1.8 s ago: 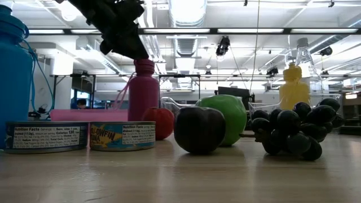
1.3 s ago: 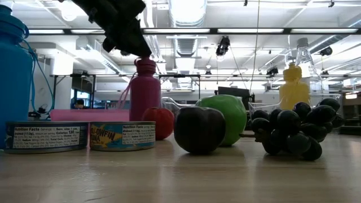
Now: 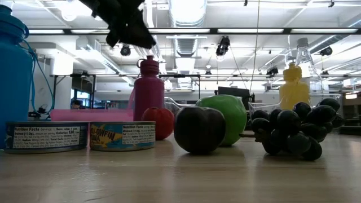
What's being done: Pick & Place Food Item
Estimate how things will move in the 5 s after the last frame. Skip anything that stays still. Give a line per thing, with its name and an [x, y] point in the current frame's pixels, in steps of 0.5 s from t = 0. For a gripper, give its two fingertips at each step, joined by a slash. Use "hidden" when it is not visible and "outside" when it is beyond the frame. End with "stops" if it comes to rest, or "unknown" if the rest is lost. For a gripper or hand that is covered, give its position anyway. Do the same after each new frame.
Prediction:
magenta water bottle: [149, 99] [149, 99] [151, 99] [152, 99] [152, 99] [152, 99] [152, 99] [153, 98] [156, 96] [172, 89] [193, 81]
robot's left gripper: [151, 47]/[155, 44] [149, 51]/[152, 47] [152, 57]/[156, 54] [152, 60]/[155, 58] [152, 60]/[155, 58] [152, 60]/[155, 58] [152, 60]/[155, 58] [152, 60]/[155, 58] [155, 57]/[157, 55] [160, 47]/[162, 45] [176, 37]/[178, 34]

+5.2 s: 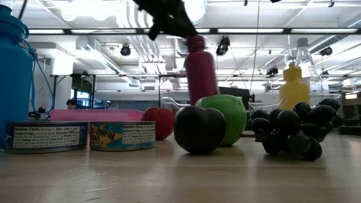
magenta water bottle: [201, 77] [224, 89] [222, 93] [221, 96] stops
robot's left gripper: [193, 37]/[196, 34] [218, 48]/[221, 46] [216, 53]/[219, 50] [215, 53]/[220, 50] [214, 54]/[220, 49] [209, 39]/[217, 32] [188, 6]/[191, 3] outside outside outside outside
robot's right gripper: [269, 0]/[271, 2] [269, 1]/[271, 2] [269, 0]/[271, 2] [269, 0]/[271, 2] [269, 0]/[271, 2] [269, 0]/[271, 2] [269, 0]/[271, 2] outside outside [237, 19]/[237, 19] [231, 22]/[229, 26]

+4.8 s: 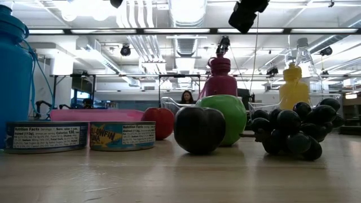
magenta water bottle: [221, 98] [221, 98] [221, 98] [221, 98] [221, 98] [221, 98] [221, 98] [221, 98] [221, 88] [221, 54] [223, 33]
robot's right gripper: [233, 23]/[232, 24] [223, 34]/[219, 40] [219, 46]/[214, 51] [223, 56]/[219, 59] [222, 56]/[219, 59] [221, 56]/[219, 59] [221, 56]/[218, 59] [220, 57]/[219, 58] [220, 48]/[219, 50] [224, 16]/[224, 18] [232, 2]/[232, 4]

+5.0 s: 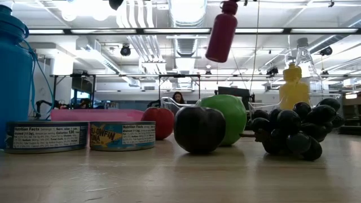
magenta water bottle: [222, 32] [239, 50] [256, 68] [268, 80] [273, 81] [279, 82] [279, 88] [279, 94] [279, 98] stops
robot's right gripper: [230, 2]/[231, 3] [252, 21]/[253, 22] [262, 50]/[263, 51] [264, 51]/[265, 52] [273, 44]/[275, 45] [275, 57]/[277, 58] [274, 66]/[276, 67] [276, 73]/[278, 73] [275, 74]/[277, 75] [274, 74]/[277, 75] [275, 77]/[278, 78]

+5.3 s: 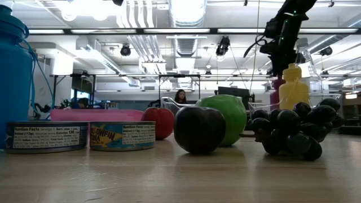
robot's left gripper: outside outside outside outside outside outside outside outside outside outside [142, 1]/[142, 1]
robot's right gripper: [274, 77]/[277, 78] [269, 70]/[274, 72] [264, 38]/[268, 39] [261, 11]/[261, 12] outside outside outside outside outside outside outside

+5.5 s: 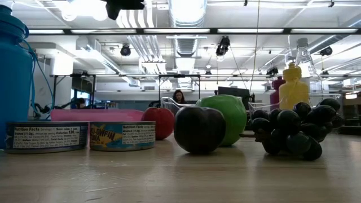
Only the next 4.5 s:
robot's left gripper: [143, 7]/[143, 0] [150, 14]/[149, 8] [151, 19]/[151, 13] [149, 21]/[149, 16] [149, 22]/[149, 16] [156, 52]/[157, 48] [157, 74]/[158, 69] [159, 96]/[161, 89] [157, 117]/[159, 113] [154, 122]/[156, 119]

